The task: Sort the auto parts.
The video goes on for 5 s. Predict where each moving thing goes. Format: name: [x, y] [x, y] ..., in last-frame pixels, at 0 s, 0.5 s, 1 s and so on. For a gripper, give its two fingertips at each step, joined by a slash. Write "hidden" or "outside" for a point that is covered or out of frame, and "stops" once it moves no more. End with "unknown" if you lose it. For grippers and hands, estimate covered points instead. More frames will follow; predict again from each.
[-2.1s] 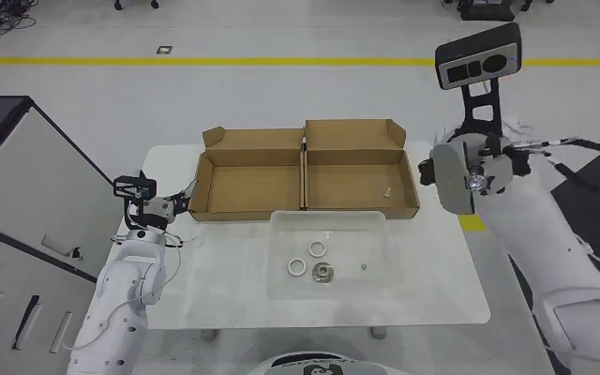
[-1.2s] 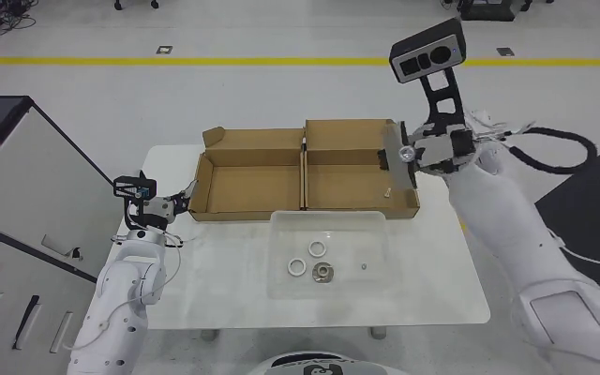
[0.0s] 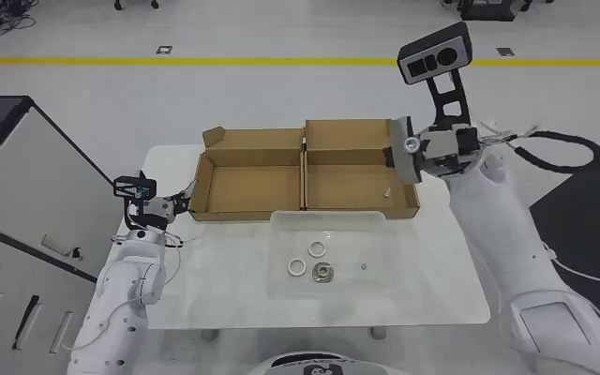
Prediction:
small silver screw: [412, 145] [458, 137] [468, 138] [478, 140] [425, 116] [377, 114] [365, 134] hidden hidden hidden hidden
robot's right gripper: [402, 154]/[401, 154] [445, 148]/[443, 148] [462, 151]/[460, 152] [462, 151]/[460, 152] [406, 125]/[406, 125] [380, 118]/[380, 118] [365, 136]/[365, 135] [367, 153]/[367, 153] [371, 170]/[371, 170] [369, 186]/[370, 186] [370, 190]/[372, 189]

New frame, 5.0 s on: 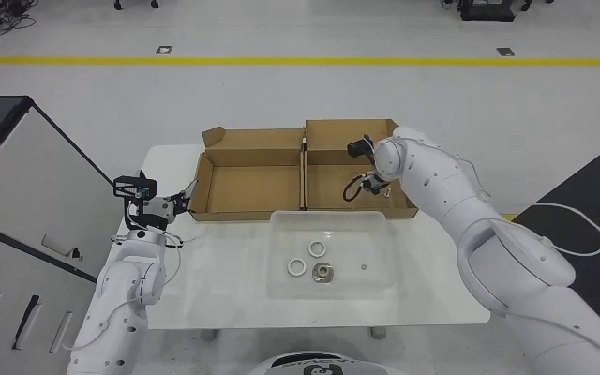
robot's right gripper: [370, 190]/[372, 189] [359, 186]/[378, 180] [350, 161]/[382, 148] [348, 182]/[389, 153] [343, 230]/[370, 185] [341, 235]/[367, 189] [353, 265]/[365, 210] [366, 279]/[371, 223] [365, 275]/[368, 237] [364, 278]/[367, 245] [366, 276]/[370, 249]

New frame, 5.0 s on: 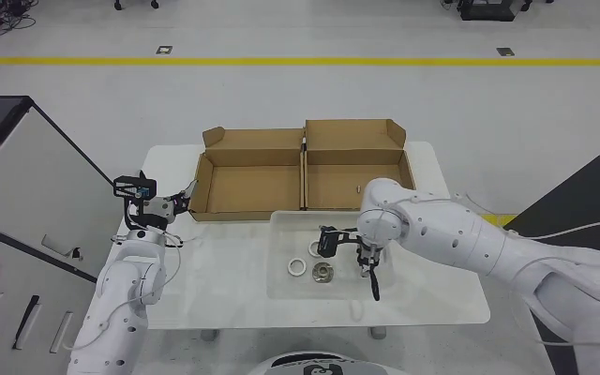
small silver screw: hidden hidden hidden hidden hidden hidden hidden [359, 162] [370, 119] [384, 95] [442, 105]
robot's right gripper: [366, 276]/[370, 249] [363, 276]/[367, 253] [364, 273]/[368, 255] [362, 258]/[362, 258] [351, 239]/[352, 239] [355, 241]/[355, 240] [350, 203]/[350, 203] [362, 172]/[361, 171] [359, 115]/[358, 115] [373, 106]/[371, 106] [415, 124]/[413, 124]

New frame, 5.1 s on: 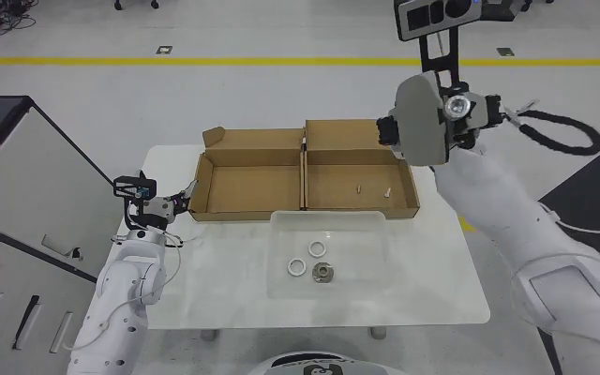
small silver screw: [457, 107] [491, 105] [366, 128] [450, 112] [408, 122] [423, 120] [438, 117] [453, 113] [440, 110] [409, 107] [378, 104]
robot's right gripper: [436, 121]/[434, 122] [469, 119]/[467, 120] [358, 138]/[356, 138] [461, 117]/[459, 117] [372, 136]/[371, 137] [422, 129]/[420, 129] [441, 125]/[439, 126] [441, 125]/[439, 126] [406, 120]/[404, 120] [389, 99]/[389, 100] [377, 101]/[377, 101]

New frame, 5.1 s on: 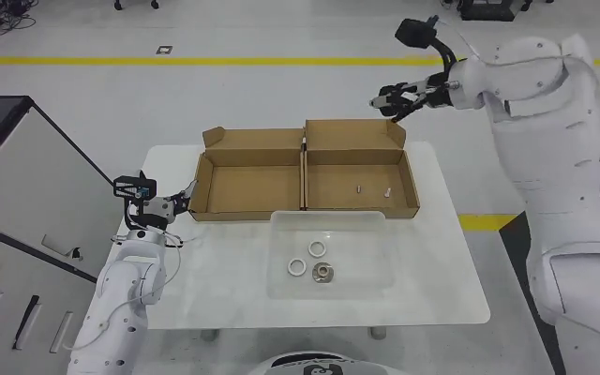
small silver screw: [372, 103] [373, 124] hidden hidden hidden hidden [355, 197] [356, 197] [362, 195] [362, 196] [356, 197]
robot's right gripper: [377, 105]/[377, 105] [379, 138]/[379, 138] [373, 165]/[373, 164] [376, 184]/[376, 184] [377, 192]/[377, 192] [370, 195]/[384, 191] [362, 179]/[384, 174] [346, 147]/[392, 143] [373, 130]/[392, 141] [471, 145]/[436, 164] [473, 146]/[437, 165]

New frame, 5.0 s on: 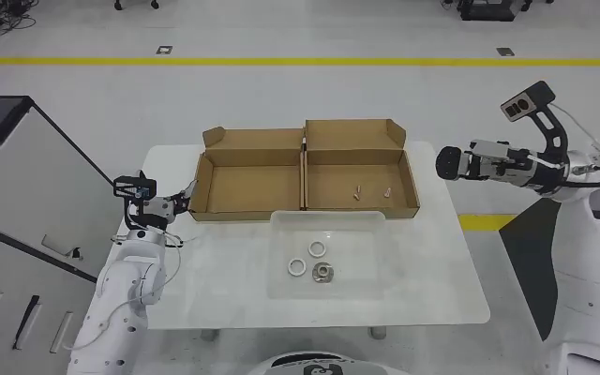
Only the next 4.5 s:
robot's left gripper: [137, 174]/[198, 182] [190, 156]/[245, 191] [238, 165]/[276, 217] [277, 181]/[301, 236] [300, 205]/[315, 261] [300, 205]/[316, 261] [312, 213]/[320, 272] [318, 221]/[323, 271] [320, 239]/[322, 270] [323, 247]/[325, 275]

